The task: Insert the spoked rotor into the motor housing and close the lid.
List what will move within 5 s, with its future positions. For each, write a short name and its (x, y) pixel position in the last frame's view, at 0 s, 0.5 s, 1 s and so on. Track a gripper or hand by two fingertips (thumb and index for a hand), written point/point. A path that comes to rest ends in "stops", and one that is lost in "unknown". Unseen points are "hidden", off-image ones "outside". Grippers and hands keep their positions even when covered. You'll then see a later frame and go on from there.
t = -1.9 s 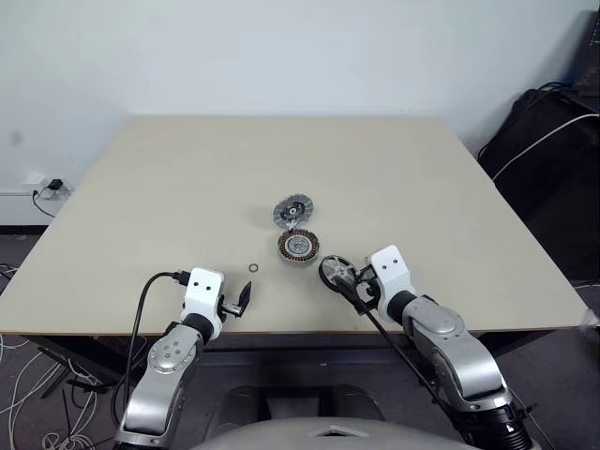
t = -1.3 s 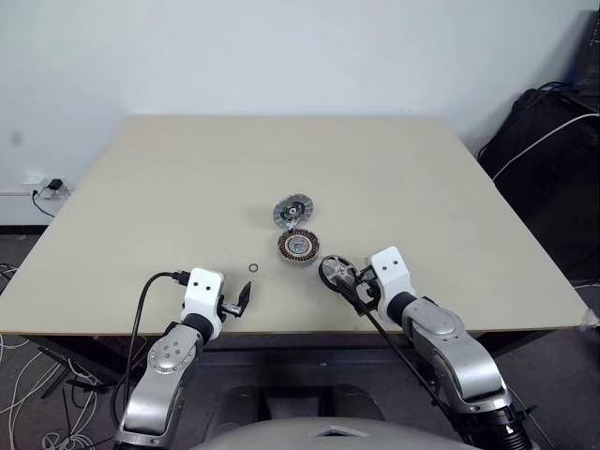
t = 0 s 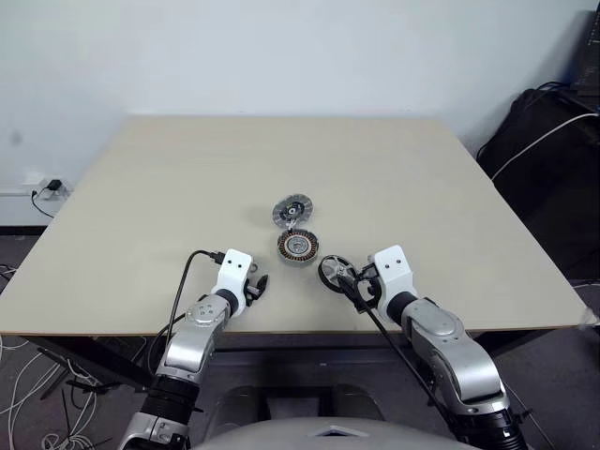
small metal ring washer: (253, 268) (253, 268) hidden hidden hidden hidden hidden (297, 245) hidden hidden hidden
left gripper: (234, 271)/(268, 275) (240, 267)/(271, 270) (243, 265)/(272, 267) (248, 265)/(269, 266) (278, 242)/(286, 242) (296, 239)/(303, 238) (296, 241)/(307, 240) (288, 234)/(296, 233) (265, 255)/(272, 255) (258, 280)/(265, 280) (260, 280)/(267, 280)
right gripper: (367, 262)/(373, 260) (367, 262)/(372, 260) (367, 262)/(372, 260) (367, 262)/(372, 260) (365, 258)/(371, 256) (365, 257)/(371, 255) (368, 258)/(373, 256) (362, 253)/(367, 251) (316, 236)/(321, 233) (285, 233)/(291, 230) (286, 238)/(292, 236)

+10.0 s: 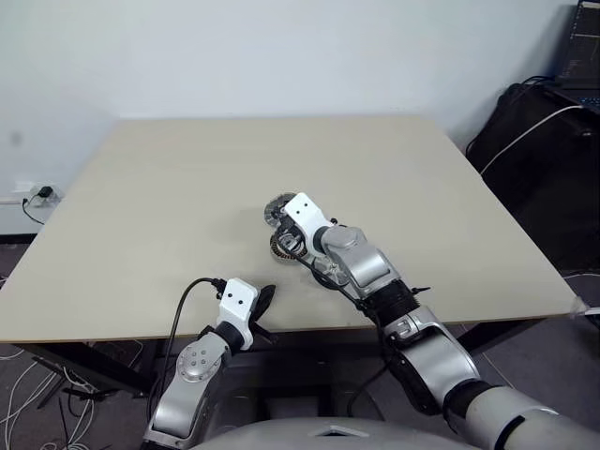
spoked rotor: (331, 271) (334, 272) (335, 272) (334, 272) (333, 271) (329, 269) (325, 267) (327, 262) (325, 240) (292, 233) (289, 234)
left gripper: (269, 285)/(276, 285) (268, 289)/(275, 289) (263, 283)/(270, 283) (264, 283)/(271, 283) (265, 284)/(271, 284) (265, 284)/(272, 284) (264, 285)/(271, 285) (264, 286)/(271, 286) (262, 288)/(269, 288) (257, 291)/(263, 291) (257, 291)/(263, 291)
right gripper: (284, 228)/(290, 225) (352, 238)/(360, 233) (345, 271)/(349, 266) (344, 272)/(344, 265) (342, 274)/(340, 263) (341, 273)/(335, 262) (337, 269)/(333, 260) (339, 263)/(335, 255) (338, 242)/(335, 234) (306, 235)/(303, 227) (303, 237)/(300, 228)

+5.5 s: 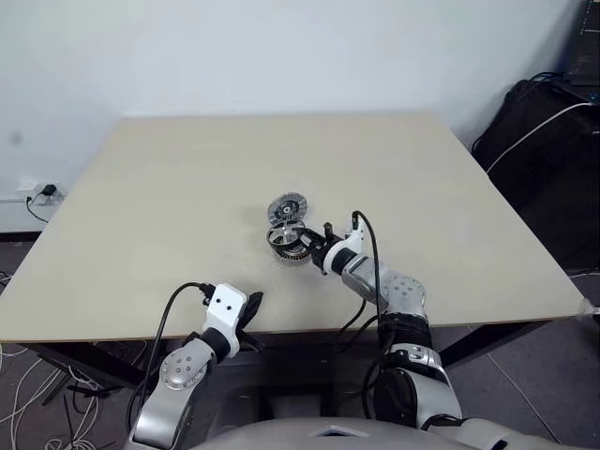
spoked rotor: (287, 235) (289, 236) (292, 241) (292, 243) (293, 244) (293, 244) (292, 244) (293, 244) (295, 247) (298, 253) (301, 260)
motor housing with copper coils: (293, 247) (293, 247) (293, 247) (292, 247) (293, 247) (293, 247) (292, 247) (293, 247) (295, 249) (298, 256) (301, 262)
round metal motor lid: (287, 210) (287, 210) (287, 210) (285, 210) (287, 210) (287, 210) (287, 210) (287, 210) (289, 211) (297, 218) (305, 225)
left gripper: (257, 292)/(263, 292) (257, 291)/(263, 291) (258, 291)/(265, 291) (262, 289)/(269, 289) stops
right gripper: (301, 238)/(297, 230) (303, 239)/(299, 230) (306, 243)/(301, 230) (316, 237)/(313, 227) (292, 235)/(296, 231) (288, 239)/(293, 235) (289, 241)/(294, 238) (289, 245)/(293, 240) (289, 249)/(294, 243) (295, 255)/(299, 247) (300, 261)/(305, 251)

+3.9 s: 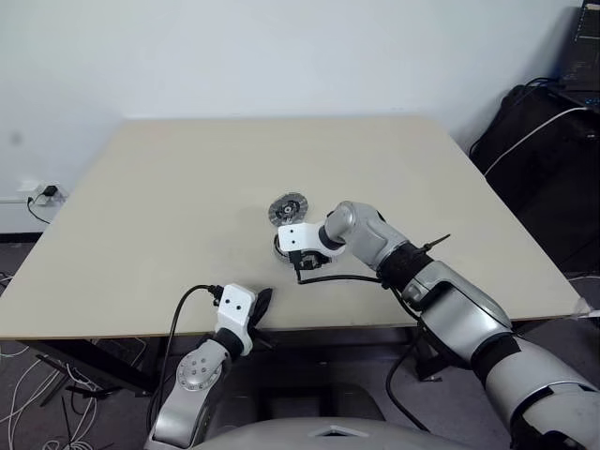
spoked rotor: (294, 246) (297, 252) (300, 258) (306, 264) (302, 263) (299, 261) stops
motor housing with copper coils: (294, 247) (297, 254) (300, 261) (306, 267) (302, 265) (299, 263) stops
round metal motor lid: (288, 210) (296, 217) (304, 223) (316, 231) (320, 236) (324, 241) (323, 242) (322, 243) (322, 243) (322, 243) (307, 248)
right gripper: (288, 247)/(292, 242) (293, 254)/(298, 246) (299, 260)/(304, 250) (307, 266)/(311, 255) (296, 263)/(308, 252) (286, 260)/(305, 249) (271, 263)/(287, 251) (243, 239)/(254, 235) (297, 234)/(315, 229) (354, 239)/(382, 232) (314, 250)/(340, 233)

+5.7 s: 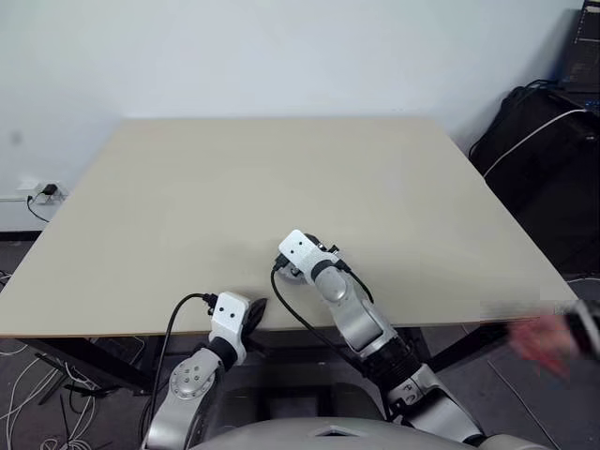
motor housing with copper coils: (297, 263) hidden hidden hidden hidden hidden hidden (320, 263) stops
round metal motor lid: (298, 255) hidden hidden hidden hidden hidden hidden hidden hidden (333, 252) (331, 253)
right gripper: (280, 253)/(306, 234) (245, 224)/(260, 209) (244, 232)/(258, 216) (244, 233)/(258, 217) (244, 235)/(258, 219) (244, 235)/(258, 219) (244, 235)/(258, 219) (292, 194)/(309, 185) (312, 224)/(332, 212) (332, 254)/(354, 238) (336, 262)/(357, 247)
human hand: (565, 376)/(518, 354) (305, 242)/(287, 228) (309, 258)/(292, 241) (329, 262)/(308, 246) (323, 262)/(306, 245) (330, 260)/(311, 251) (342, 252)/(324, 228) outside outside outside outside

